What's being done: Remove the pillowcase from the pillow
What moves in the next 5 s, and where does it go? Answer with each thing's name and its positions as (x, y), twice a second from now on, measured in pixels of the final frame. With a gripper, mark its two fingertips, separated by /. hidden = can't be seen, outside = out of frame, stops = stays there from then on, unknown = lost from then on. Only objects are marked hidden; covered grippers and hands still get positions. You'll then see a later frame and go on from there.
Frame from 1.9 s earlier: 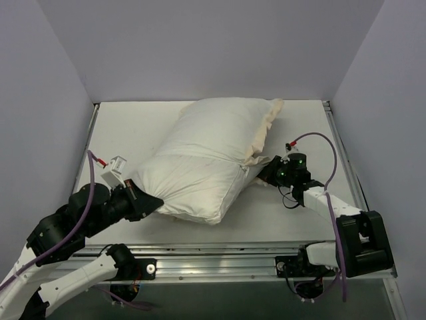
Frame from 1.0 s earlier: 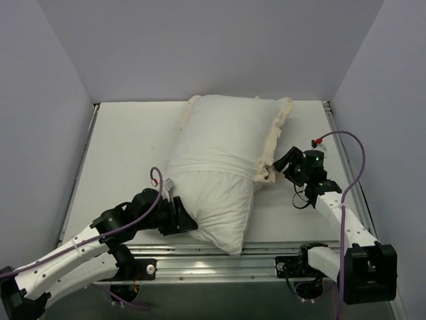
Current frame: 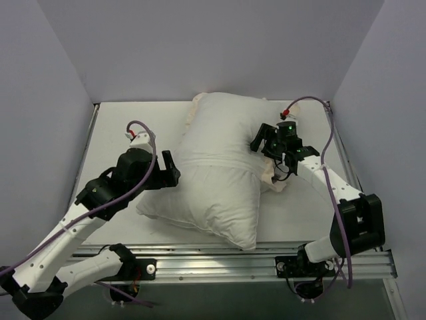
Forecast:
white pillow: (214, 168) (209, 158) (205, 156) (205, 156) (205, 154) (205, 153) (205, 152) (205, 151) (206, 151) (212, 160) (200, 163)
grey pillowcase with cream ruffle: (233, 136) (187, 123) (175, 132) (176, 132) (176, 132) (176, 131) (176, 131) (176, 131) (176, 133) (177, 140) (178, 131)
robot's left gripper: (157, 174)/(180, 173) (197, 199)/(216, 199) (188, 181)/(206, 179) (161, 187)/(175, 176) (162, 197)/(175, 187) (169, 202)/(180, 193) (175, 198)/(183, 192) (182, 194)/(184, 192) (164, 171)/(164, 171) (153, 162)/(153, 162) (143, 155)/(143, 155)
robot's right gripper: (251, 146)/(269, 152) (217, 124)/(235, 126) (220, 124)/(244, 121) (205, 180)/(228, 165) (192, 207)/(213, 186) (210, 193)/(214, 190) (212, 190)/(214, 188) (212, 188)/(214, 187) (228, 179)/(230, 178) (251, 183)/(254, 182) (251, 184)/(253, 183)

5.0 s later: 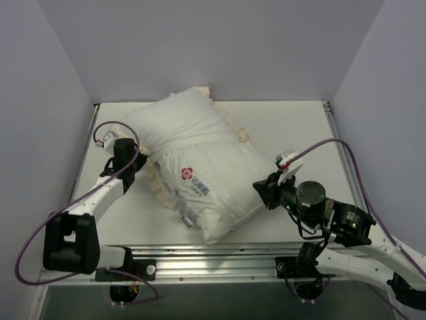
white pillow: (200, 163) (191, 163) (193, 167) (201, 163) (202, 163) (202, 163) (202, 162) (201, 162) (198, 166) (204, 170) (204, 174)
grey pillowcase with cream ruffle: (178, 131) (179, 123) (183, 121) (232, 128) (232, 129) (232, 129) (232, 129) (232, 129) (241, 130) stops
robot's left gripper: (143, 154)/(143, 154) (130, 155)/(145, 141) (155, 167)/(171, 157) (158, 138)/(178, 132) (199, 158)/(222, 170) (209, 180)/(229, 193) (215, 189)/(215, 189) (214, 188)/(214, 188) (204, 189)/(204, 189) (189, 196)/(189, 196) (196, 178)/(218, 185)
robot's right gripper: (251, 184)/(253, 183) (225, 170)/(245, 162) (216, 180)/(233, 175) (220, 176)/(238, 172) (252, 158)/(272, 164) (249, 164)/(266, 171) (241, 164)/(255, 171) (246, 168)/(247, 168) (270, 136)/(271, 137) (278, 120)/(279, 122) (268, 125)/(284, 133)

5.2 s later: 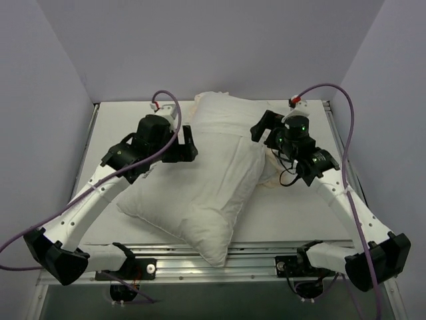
white pillow: (203, 176) (207, 177) (214, 175) (214, 174) (214, 173) (214, 173) (214, 171) (215, 171) (227, 172) (234, 182) (230, 191)
grey pillowcase with cream ruffle: (238, 127) (231, 123) (196, 127) (172, 135) (172, 135) (172, 135) (172, 135) (172, 137) (172, 146) (175, 150) (174, 151)
robot's left gripper: (175, 153)/(198, 153) (171, 176)/(190, 172) (209, 200)/(227, 202) (176, 172)/(195, 168) (149, 193)/(164, 182) (155, 197)/(170, 187) (163, 193)/(173, 186) (163, 178)/(163, 178) (142, 156)/(142, 156) (148, 151)/(148, 151) (141, 178)/(156, 168)
robot's right gripper: (252, 129)/(273, 135) (228, 149)/(248, 150) (211, 131)/(231, 127) (210, 140)/(235, 128) (190, 194)/(210, 172) (197, 192)/(206, 182) (202, 186)/(204, 184) (215, 177)/(217, 176) (245, 168)/(247, 167) (244, 173)/(246, 172) (211, 186)/(228, 171)

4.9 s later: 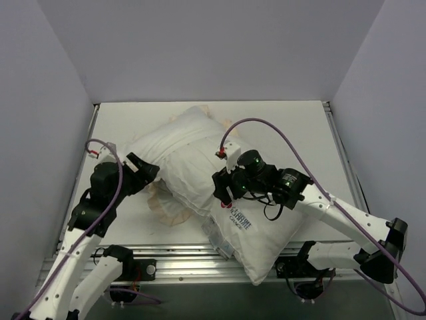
white pillow: (230, 190) (228, 192) (207, 199) (194, 200) (196, 201) (197, 201) (198, 201) (197, 208) (207, 222) (203, 214) (170, 159)
grey pillowcase with cream ruffle: (173, 152) (178, 148) (202, 133) (218, 136) (218, 136) (218, 137) (218, 137) (239, 141) (270, 143) (274, 142) (284, 114)
robot's left gripper: (144, 176)/(158, 166) (156, 184)/(171, 174) (159, 156)/(176, 146) (157, 131)/(180, 128) (213, 160)/(235, 170) (217, 168)/(234, 174) (223, 172)/(223, 172) (221, 174)/(221, 174) (209, 192)/(209, 192) (206, 185)/(206, 185) (154, 119)/(154, 119)
robot's right gripper: (215, 192)/(228, 181) (245, 145)/(270, 142) (209, 183)/(228, 175) (221, 166)/(242, 161) (260, 154)/(282, 161) (249, 154)/(269, 162) (248, 162)/(253, 164) (264, 141)/(266, 142) (301, 119)/(303, 120) (310, 120)/(311, 121) (322, 79)/(324, 80)

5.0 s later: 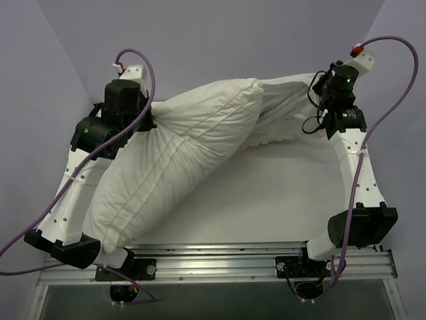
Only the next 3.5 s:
white pillow: (168, 155) (122, 147) (134, 147) (136, 151) (139, 154) stops
grey pillowcase with cream ruffle: (285, 112) (303, 117) (331, 130) (283, 138) (273, 147) stops
robot's left gripper: (150, 116)/(150, 116) (119, 115)/(119, 115) (127, 112)/(127, 112) (112, 114)/(136, 107) (87, 129)/(115, 121) (40, 178)/(73, 166) (53, 206)/(82, 193) (57, 210)/(86, 197)
robot's right gripper: (323, 77)/(325, 78) (346, 67)/(348, 68) (339, 64)/(341, 65) (230, 108)/(249, 106) (249, 97)/(280, 96) (335, 126)/(371, 137) (349, 158)/(383, 170) (343, 155)/(376, 168)

